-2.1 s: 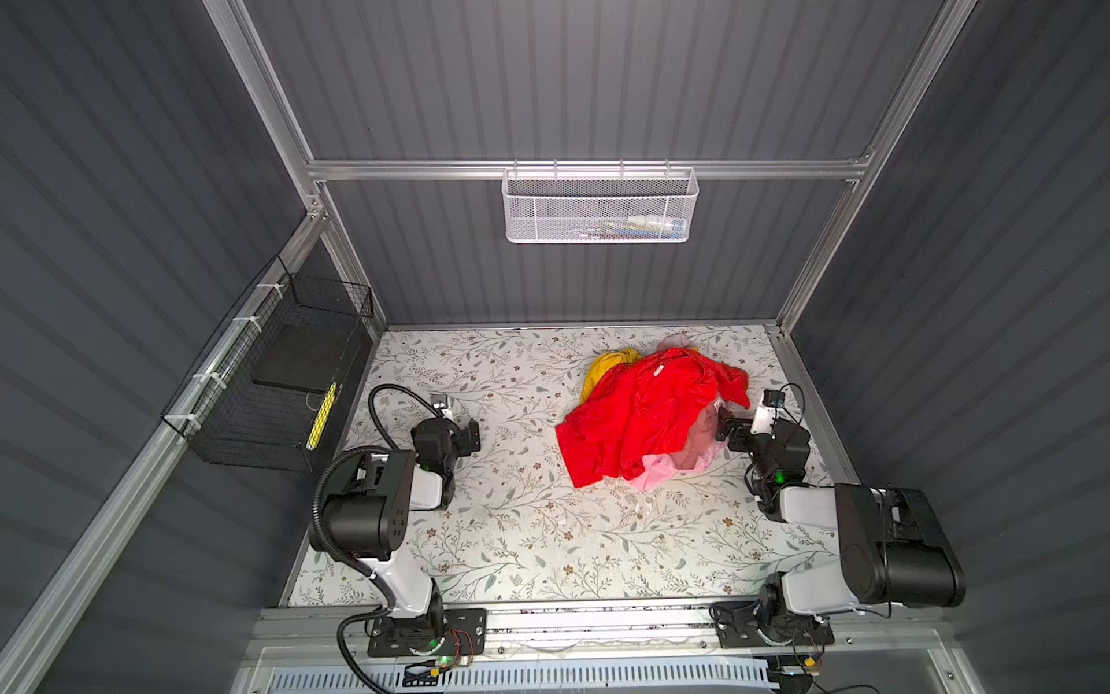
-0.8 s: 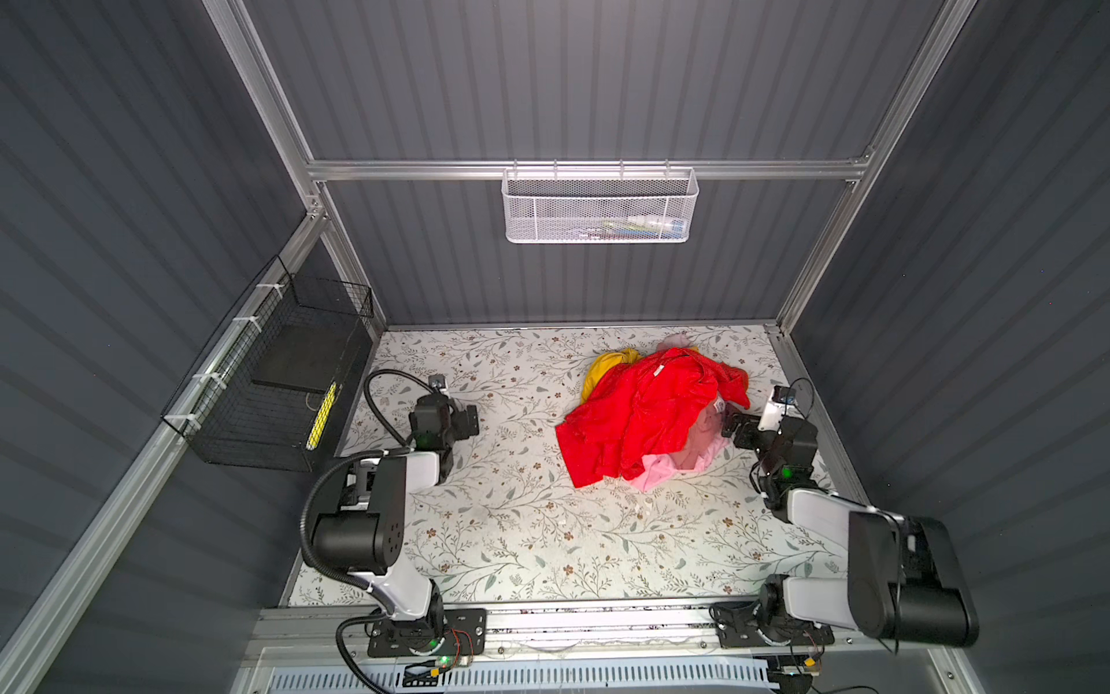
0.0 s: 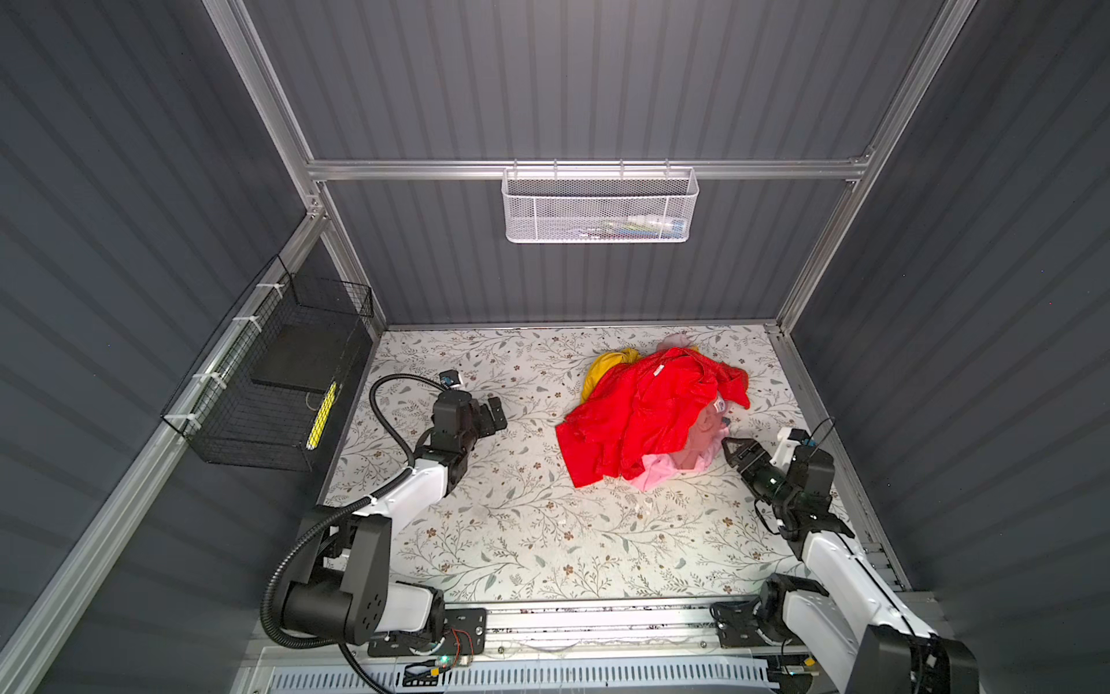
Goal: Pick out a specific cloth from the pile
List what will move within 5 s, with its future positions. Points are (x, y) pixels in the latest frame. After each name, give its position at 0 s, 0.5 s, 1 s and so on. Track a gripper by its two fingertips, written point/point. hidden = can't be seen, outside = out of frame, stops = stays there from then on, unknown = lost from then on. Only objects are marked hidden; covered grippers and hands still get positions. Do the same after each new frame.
dusty pink shirt with gray trim: (697, 434) (697, 434) (697, 434) (698, 432) (701, 427) (702, 418) (701, 407) (704, 407) (708, 409) (710, 416) (693, 423)
robot's left gripper: (458, 411)/(497, 401) (458, 418)/(496, 405) (460, 420)/(498, 407) (460, 421)/(498, 408) (460, 421)/(499, 409) (461, 421)/(499, 409) (470, 424)/(510, 416) (486, 420)/(527, 417) (493, 415)/(534, 414) (501, 412)/(542, 412) (507, 422)/(546, 421)
robot's right gripper: (723, 441)/(740, 462) (700, 462)/(713, 480) (694, 454)/(703, 466) (686, 446)/(692, 453) (693, 438)/(694, 439) (704, 420)/(706, 421) (713, 399)/(714, 400) (724, 385)/(726, 385) (733, 369)/(734, 370) (698, 353)/(700, 353) (666, 369)/(668, 369)

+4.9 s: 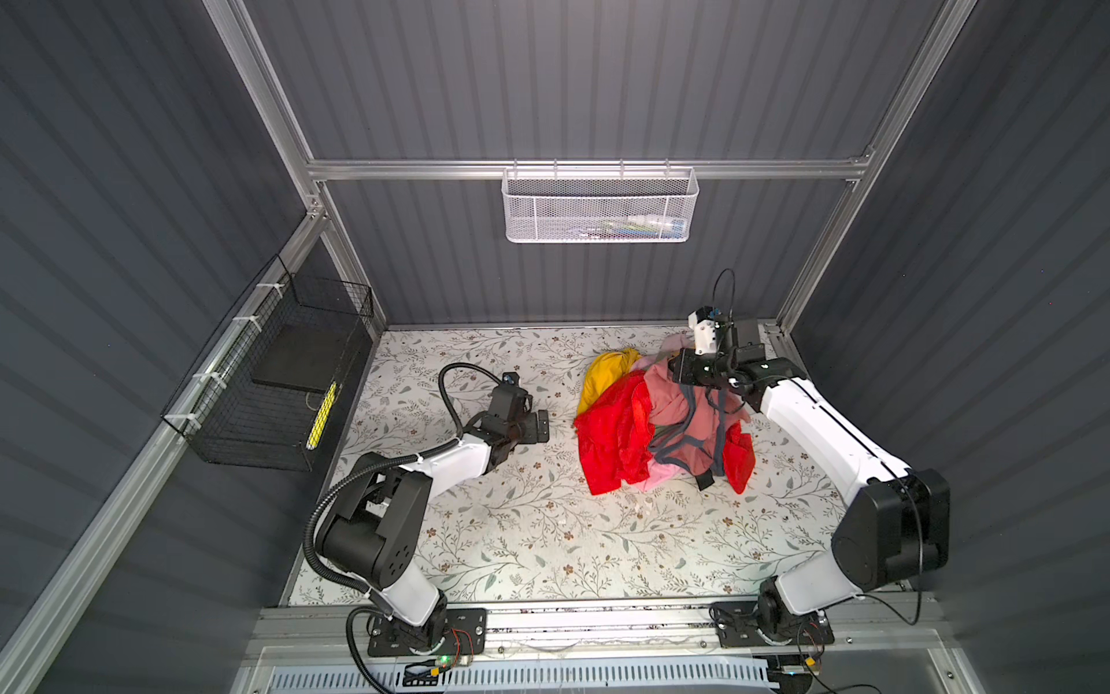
dusty pink shirt with gray trim: (692, 422) (698, 431) (697, 438) (697, 488) (696, 488) (691, 491) (696, 480) (718, 448) (715, 414) (683, 427) (682, 440)
robot's left gripper: (506, 420)/(546, 420) (530, 410)/(571, 417) (537, 392)/(579, 401) (538, 393)/(579, 402) (538, 393)/(580, 402) (537, 396)/(579, 405) (534, 395)/(576, 404) (534, 395)/(576, 404) (541, 391)/(583, 401) (546, 395)/(587, 403) (583, 388)/(620, 401)
robot's right gripper: (669, 365)/(671, 365) (653, 376)/(682, 379) (692, 375)/(737, 378) (711, 453)/(745, 466) (709, 488)/(738, 503) (687, 487)/(707, 499) (696, 460)/(698, 461) (722, 413)/(724, 413) (711, 370)/(713, 370) (659, 413)/(661, 413) (663, 432)/(666, 432)

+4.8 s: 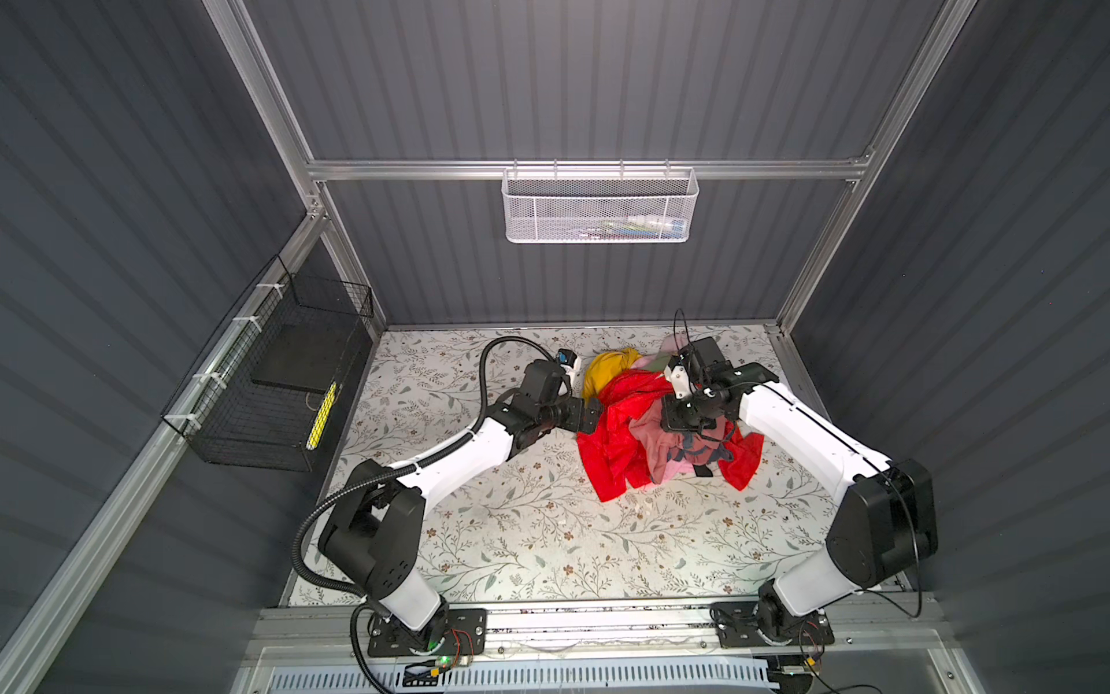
dusty pink shirt with gray trim: (682, 439) (682, 442) (689, 440) (709, 423) (675, 429) (671, 432) (668, 429) (673, 430) (681, 432) (677, 439) (664, 412)
robot's left gripper: (564, 398)/(603, 409) (625, 394)/(651, 410) (652, 399)/(654, 400) (681, 375)/(683, 376) (624, 385)/(626, 385) (609, 381)/(625, 383) (575, 367)/(610, 376) (630, 424)/(662, 445) (646, 438)/(653, 442) (652, 402)/(655, 403) (644, 377)/(646, 378)
robot's right gripper: (662, 425)/(664, 425) (665, 429)/(667, 429) (682, 416)/(684, 416) (722, 370)/(724, 371) (695, 385)/(704, 387) (671, 426)/(694, 432) (683, 429)/(710, 436) (691, 440)/(720, 450) (706, 441)/(739, 454) (714, 440)/(748, 454) (714, 431)/(747, 445)

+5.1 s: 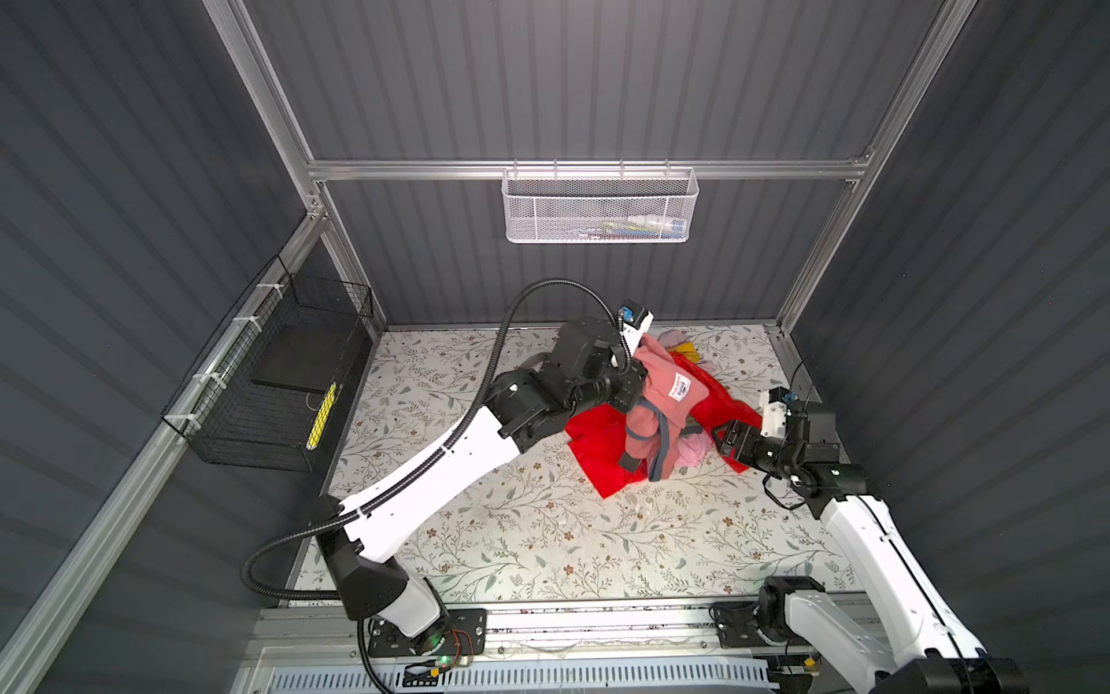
dusty pink shirt with gray trim: (661, 404) (555, 340) (467, 368) (495, 394) (488, 409) (492, 409) (494, 409) (476, 401) stops
robot's left gripper: (637, 362)/(640, 363) (523, 295)/(526, 295) (459, 330)/(461, 330) (499, 380)/(501, 380) (478, 418)/(480, 418) (452, 429)/(488, 420) (483, 419)/(516, 418) (468, 413)/(498, 409) (464, 411)/(498, 406) (463, 419)/(505, 419) (439, 429)/(483, 425)
robot's right gripper: (713, 431)/(746, 444) (708, 428)/(738, 440) (707, 428)/(736, 439) (706, 430)/(735, 441) (705, 431)/(735, 442) (705, 433)/(734, 444) (703, 435)/(733, 446) (705, 439)/(738, 449) (706, 434)/(740, 443) (708, 426)/(748, 428) (716, 420)/(759, 420)

